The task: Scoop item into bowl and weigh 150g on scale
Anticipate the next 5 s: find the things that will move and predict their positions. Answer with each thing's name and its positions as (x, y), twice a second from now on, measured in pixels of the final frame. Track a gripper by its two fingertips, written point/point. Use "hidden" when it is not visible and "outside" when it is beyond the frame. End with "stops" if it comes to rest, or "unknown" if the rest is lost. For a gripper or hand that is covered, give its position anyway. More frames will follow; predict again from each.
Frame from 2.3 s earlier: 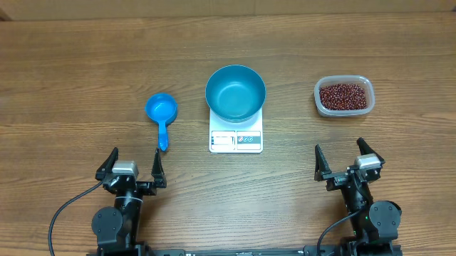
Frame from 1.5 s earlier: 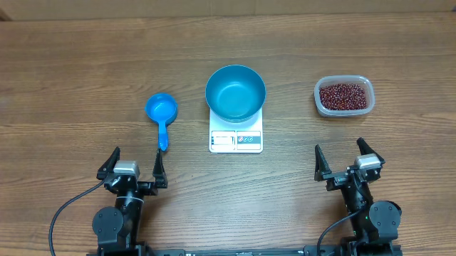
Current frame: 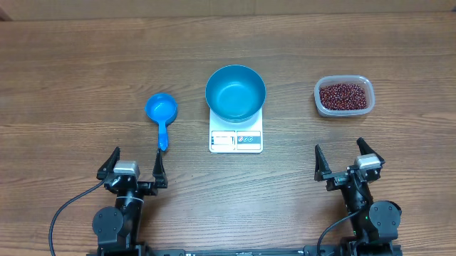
robot's left gripper: (121, 149)/(159, 151) (121, 149)/(159, 151) (121, 149)/(159, 151) (121, 149)/(159, 151) (121, 150)/(160, 151) (111, 145)/(153, 147) (108, 117)/(149, 123) (121, 118)/(156, 120) (128, 119)/(161, 120) (120, 118)/(153, 110) (120, 118)/(153, 109)

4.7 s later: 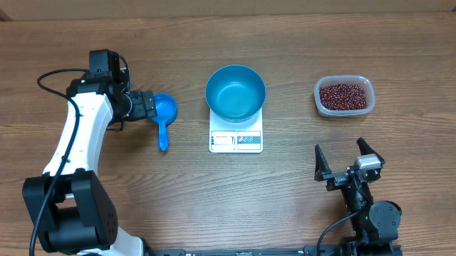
robot's left gripper: (120, 118)/(153, 110) (120, 118)/(153, 109) (120, 120)/(152, 107) (127, 125)/(157, 113) (129, 122)/(159, 109) (129, 113)/(160, 103) (134, 109)/(165, 106) (134, 110)/(165, 106) (130, 112)/(162, 110) stops

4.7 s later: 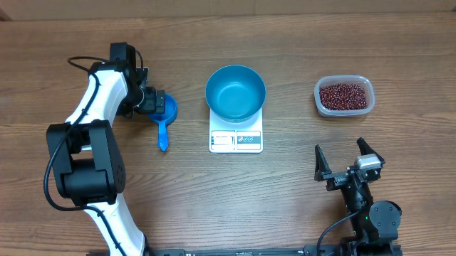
blue measuring scoop: (162, 115) (162, 115) (162, 115) (161, 117) (160, 116) (155, 108) (150, 102) (176, 120) (184, 120) (193, 120) (197, 118)
robot's left gripper: (131, 111)/(162, 109) (133, 109)/(164, 110) (135, 113)/(166, 113) (147, 112)/(154, 112) (149, 114)/(149, 114) (129, 86)/(129, 86) (135, 112)/(135, 112) (159, 133)/(159, 133) (176, 135)/(176, 135) stops
robot's right gripper: (318, 146)/(357, 138) (318, 146)/(357, 138) (318, 146)/(357, 138) (318, 146)/(357, 138) (318, 146)/(357, 138) (318, 146)/(357, 138) (318, 146)/(357, 138) (318, 146)/(357, 138) (319, 145)/(358, 138) (322, 152)/(363, 136) (302, 128)/(327, 105)

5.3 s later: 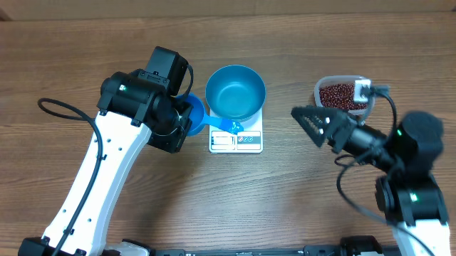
blue measuring scoop: (197, 117) (207, 113) (222, 114) (232, 113) (237, 113) (238, 113) (239, 114) (240, 114) (241, 114) (246, 113) (262, 108)
robot's left gripper: (183, 135)/(183, 134) (196, 134)/(196, 134) (212, 134)/(212, 134) (222, 133)/(222, 133) (226, 132)/(226, 132) (228, 133)/(228, 133) (229, 133)/(229, 133) (230, 134)/(230, 134) (230, 134)/(230, 134) (226, 148)/(238, 110) (204, 136)/(224, 98)
robot's right gripper: (294, 108)/(304, 107) (256, 102)/(266, 112) (250, 104)/(259, 112) (251, 105)/(260, 114) (255, 107)/(259, 111) (257, 109)/(259, 110) (259, 107)/(260, 109) (259, 106)/(261, 108) (260, 107)/(260, 107) (262, 107)/(262, 107) (280, 102)/(280, 102)

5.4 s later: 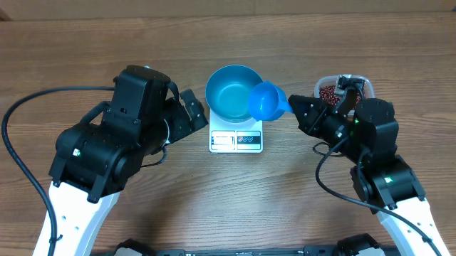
blue measuring scoop: (275, 103) (291, 103) hidden hidden hidden hidden hidden hidden (346, 96) stops
robot's left gripper: (164, 128)/(201, 107) (152, 119)/(196, 113) stops
robot's right gripper: (293, 99)/(293, 99) (335, 93)/(335, 93) (367, 82)/(367, 82) (369, 64)/(369, 64) (359, 70)/(359, 70) (350, 79)/(350, 79) (342, 85)/(342, 85) (339, 86)/(339, 86) (337, 88)/(337, 88) (346, 82)/(346, 82) (344, 83)/(344, 83)

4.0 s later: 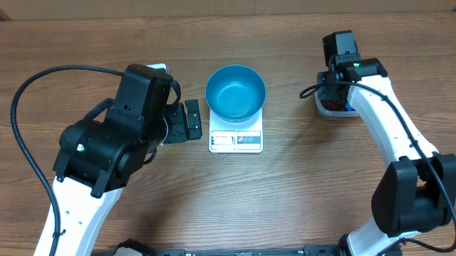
robot's right gripper: (337, 88)/(337, 88) (346, 82)/(346, 82) (344, 83)/(344, 83) (336, 88)/(336, 88) (332, 89)/(332, 89) (340, 90)/(340, 90) (337, 90)/(337, 90) (344, 89)/(344, 89) (339, 90)/(340, 90) (350, 94)/(350, 94) (355, 98)/(355, 98)

